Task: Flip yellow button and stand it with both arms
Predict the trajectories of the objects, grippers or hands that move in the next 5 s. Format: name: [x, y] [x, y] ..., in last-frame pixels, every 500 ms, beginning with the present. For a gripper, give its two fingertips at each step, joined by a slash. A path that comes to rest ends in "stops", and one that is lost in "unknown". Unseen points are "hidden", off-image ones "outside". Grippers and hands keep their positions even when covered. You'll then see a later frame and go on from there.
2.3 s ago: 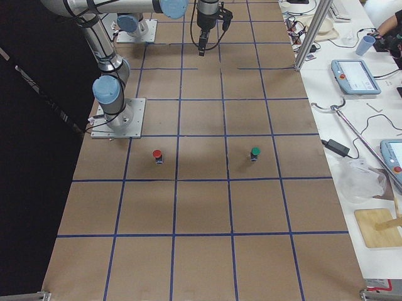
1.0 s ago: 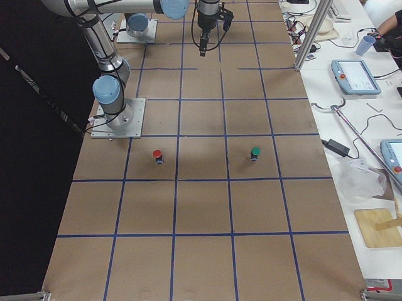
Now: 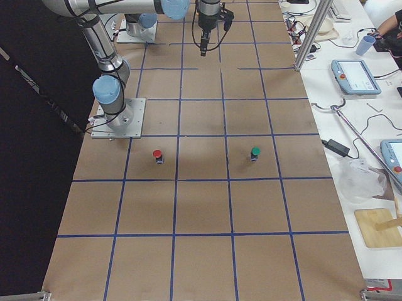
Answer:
robot's left gripper: [205, 0]/[198, 4] [205, 3]/[198, 7] [204, 5]/[198, 8] [201, 6]/[198, 8] [204, 7]/[201, 8] [212, 6]/[209, 7] [219, 10]/[217, 7] [221, 3]/outside outside outside outside
robot's right gripper: [206, 43]/[203, 56] [206, 43]/[203, 56] [205, 44]/[202, 57] [198, 40]/[194, 53] [194, 39]/[190, 52] [195, 37]/[191, 51] [206, 29]/[193, 43] [222, 19]/[203, 28] [231, 8]/[211, 11] [227, 2]/[206, 4] outside

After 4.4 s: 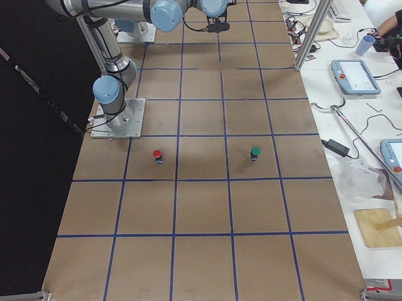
yellow push button: hidden hidden hidden hidden hidden hidden hidden [207, 51] [205, 70] [203, 88] [204, 107]
robot's left gripper: outside outside outside outside outside outside [226, 1]/outside [232, 7]/[236, 0] outside outside outside
robot's right gripper: [228, 3]/[208, 6] outside/[203, 0] outside outside outside [223, 1]/[214, 2] [220, 23]/[212, 27] [205, 55]/[200, 62] [206, 75]/[205, 81] [206, 83]/[209, 89] [204, 103]/[208, 109]

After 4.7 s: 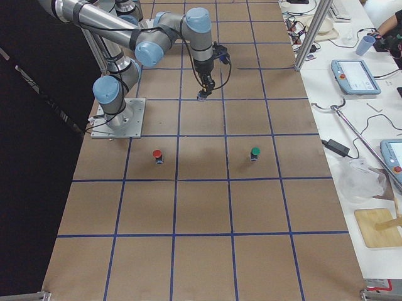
yellow push button: [203, 95] [204, 113] [206, 131] [207, 146] [206, 148] [204, 151] stops
robot's right gripper: [206, 89]/[209, 95] [202, 108]/[208, 113] [201, 125]/[208, 128] [206, 141]/[214, 142] [205, 146]/[213, 146] [201, 147]/[209, 148] [200, 149]/[209, 149] [197, 148]/[212, 149] [199, 142]/[216, 148] [200, 112]/[215, 124] [202, 78]/[208, 93]

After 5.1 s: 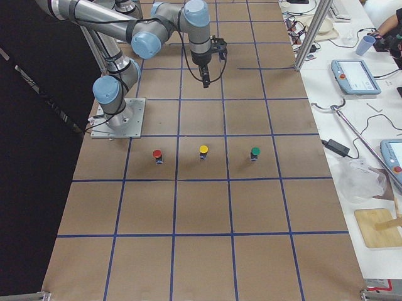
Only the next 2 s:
robot's right gripper: [202, 72]/[206, 87] [202, 54]/[200, 69] [198, 44]/[194, 57] stops

